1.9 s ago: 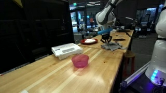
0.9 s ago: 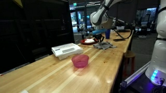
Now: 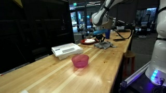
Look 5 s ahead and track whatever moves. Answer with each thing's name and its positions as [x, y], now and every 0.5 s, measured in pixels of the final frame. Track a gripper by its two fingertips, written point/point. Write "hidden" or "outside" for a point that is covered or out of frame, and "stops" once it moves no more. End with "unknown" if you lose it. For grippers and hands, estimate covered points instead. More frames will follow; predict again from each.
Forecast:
grey cloth: [104, 45] [106, 44] [108, 44] [110, 43] [110, 43] [111, 43] [114, 42] [114, 42] [112, 45] [110, 46] [107, 45]
gripper: [101, 46]/[101, 46] [103, 45]/[103, 45] [106, 44]/[105, 44] [107, 44]/[106, 44] [107, 43]/[106, 44] [108, 42]/[107, 42] [111, 39]/[110, 40] [113, 39]/[112, 39] [109, 43]/[108, 43] [107, 45]/[106, 45] [104, 46]/[103, 46]

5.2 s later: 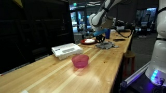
grey cloth: [106, 45] [105, 45] [106, 44] [107, 44] [112, 43] [116, 43] [117, 43] [114, 41] [112, 40] [109, 39] [107, 38]
gripper: [103, 46]/[102, 46] [102, 45]/[101, 45] [103, 45]/[102, 45] [104, 44]/[104, 44] [109, 42]/[108, 43] [113, 43]/[112, 43] [114, 42]/[114, 42] [113, 39]/[112, 40] [110, 38]/[110, 38] [109, 37]/[108, 37] [105, 35]/[105, 35]

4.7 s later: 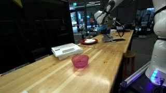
gripper: [107, 36]/[107, 36] [104, 35]/[104, 35] [105, 36]/[103, 36] [104, 35]/[99, 36] [103, 34]/[98, 35] [100, 33]/[94, 35] [94, 35]/[88, 36] [94, 37]/[88, 38] [97, 36]/[91, 38] [98, 38]/[92, 40] [99, 39]/[93, 41]

